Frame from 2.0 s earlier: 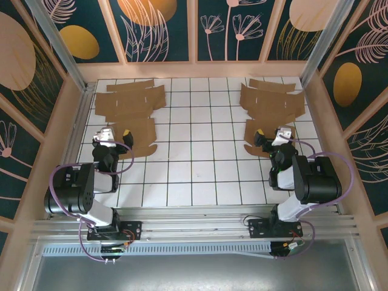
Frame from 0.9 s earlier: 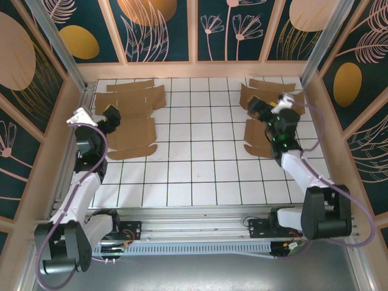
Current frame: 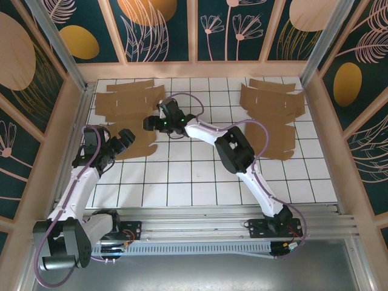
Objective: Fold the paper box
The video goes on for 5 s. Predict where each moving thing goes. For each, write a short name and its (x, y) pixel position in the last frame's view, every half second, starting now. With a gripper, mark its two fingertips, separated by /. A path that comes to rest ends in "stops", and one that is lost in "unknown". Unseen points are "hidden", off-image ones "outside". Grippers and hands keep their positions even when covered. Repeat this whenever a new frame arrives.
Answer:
brown cardboard box: (130, 118) (130, 119) (173, 124) (175, 139) (175, 138) (188, 122) (187, 128) (186, 134) (186, 136) (189, 132) (190, 139)
robot's left gripper: (116, 149)/(130, 136) (112, 144)/(128, 130) (114, 130)/(129, 119) (131, 138)/(141, 130) (143, 128)/(143, 128) (156, 103)/(156, 103) (160, 111)/(160, 111) (159, 111)/(159, 111) (160, 111)/(160, 111) (155, 104)/(161, 111) (140, 108)/(145, 102)
robot's right gripper: (145, 125)/(158, 127) (152, 129)/(152, 129) (197, 133)/(197, 133) (199, 146)/(199, 146) (199, 145)/(200, 145) (209, 108)/(227, 98) (209, 91)/(217, 71) (205, 100)/(209, 81) (204, 107)/(207, 91) (203, 98)/(203, 98) (196, 107)/(196, 107)

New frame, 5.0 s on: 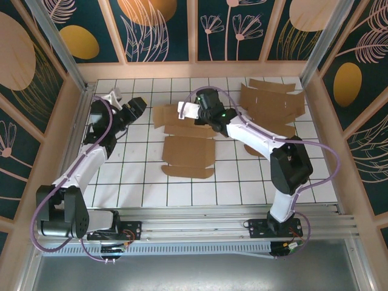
brown cardboard box: (190, 139) (191, 142) (191, 143) (191, 144) (191, 145) (191, 146) (191, 147) (191, 147) (193, 149) (195, 150) (196, 152)
robot's left gripper: (139, 105)/(145, 100) (156, 120)/(160, 109) (167, 118)/(167, 110) (171, 112)/(171, 112) (174, 111)/(174, 111) (174, 112)/(174, 112) (173, 126)/(174, 115) (158, 100)/(168, 98) (172, 115)/(180, 114) (167, 114)/(177, 114) (179, 114)/(189, 115)
robot's right gripper: (195, 107)/(195, 107) (194, 111)/(194, 111) (191, 113)/(191, 113) (186, 124)/(189, 115) (189, 94)/(202, 81) (189, 116)/(197, 113) (190, 122)/(196, 121) (190, 120)/(196, 118) (190, 121)/(196, 119) (190, 122)/(196, 120) (199, 123)/(206, 121)

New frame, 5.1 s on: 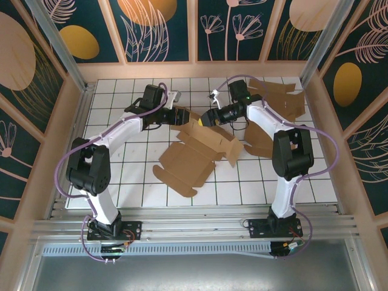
brown cardboard box: (196, 152) (194, 154) (192, 155) (190, 156) (186, 151) (185, 148) (187, 148) (188, 147) stops
robot's left gripper: (180, 117)/(189, 118) (174, 114)/(185, 112) (172, 119)/(180, 132) (179, 113)/(183, 126) (187, 118)/(187, 118) (191, 122)/(192, 122) (172, 105)/(181, 110) (170, 105)/(178, 114) (171, 126)/(178, 129) (176, 130)/(180, 130) (187, 132)/(189, 134)

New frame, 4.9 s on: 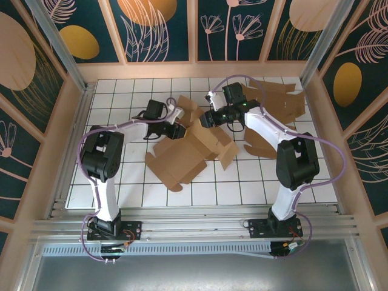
robot's left gripper: (184, 132)/(186, 133) (180, 132)/(187, 136) (171, 98)/(178, 106) (181, 103)/(185, 113) (182, 117)/(183, 119) (187, 123)/(189, 125) (188, 127)/(196, 135) (181, 121)/(189, 133) (161, 96)/(172, 108) (168, 96)/(177, 104) (183, 107)/(185, 117)

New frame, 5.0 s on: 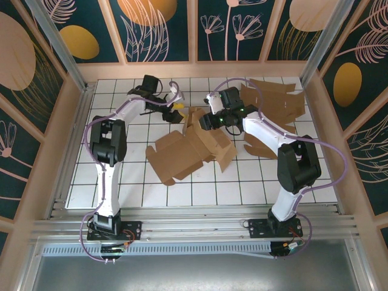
brown cardboard box: (190, 147) (192, 148) (192, 147) (191, 146) (188, 142) (194, 143) (197, 144) stops
robot's left gripper: (183, 108)/(185, 117) (188, 115)/(189, 125) (189, 116)/(193, 126) (193, 119)/(196, 128) (198, 120)/(201, 124) (199, 118)/(202, 120) (197, 119)/(200, 120) (188, 118)/(198, 123) (183, 89)/(196, 88) (193, 105)/(205, 105) (198, 113)/(209, 114)
robot's right gripper: (201, 123)/(208, 120) (200, 123)/(207, 120) (201, 122)/(209, 120) (202, 122)/(209, 119) (198, 122)/(207, 120) (201, 120)/(209, 119) (204, 116)/(216, 116) (223, 100)/(236, 107) (224, 125)/(233, 137) (223, 126)/(231, 138) (221, 124)/(228, 133)

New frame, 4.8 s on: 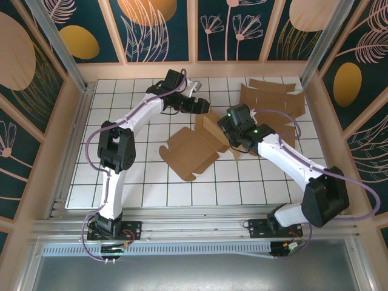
brown cardboard box: (199, 145) (201, 143) (204, 142) (204, 142) (204, 141) (206, 139) stops
robot's left gripper: (197, 110)/(208, 110) (195, 117)/(204, 117) (178, 123)/(192, 120) (182, 110)/(192, 105) (186, 114)/(192, 110) stops
robot's right gripper: (223, 124)/(230, 134) (222, 122)/(227, 128) (214, 110)/(222, 113) (214, 110)/(221, 113) (212, 108)/(223, 112) (230, 133)/(240, 139) (221, 124)/(229, 129) (217, 123)/(222, 125) (209, 119)/(214, 120) (215, 120)/(227, 120) (234, 118)/(251, 113)

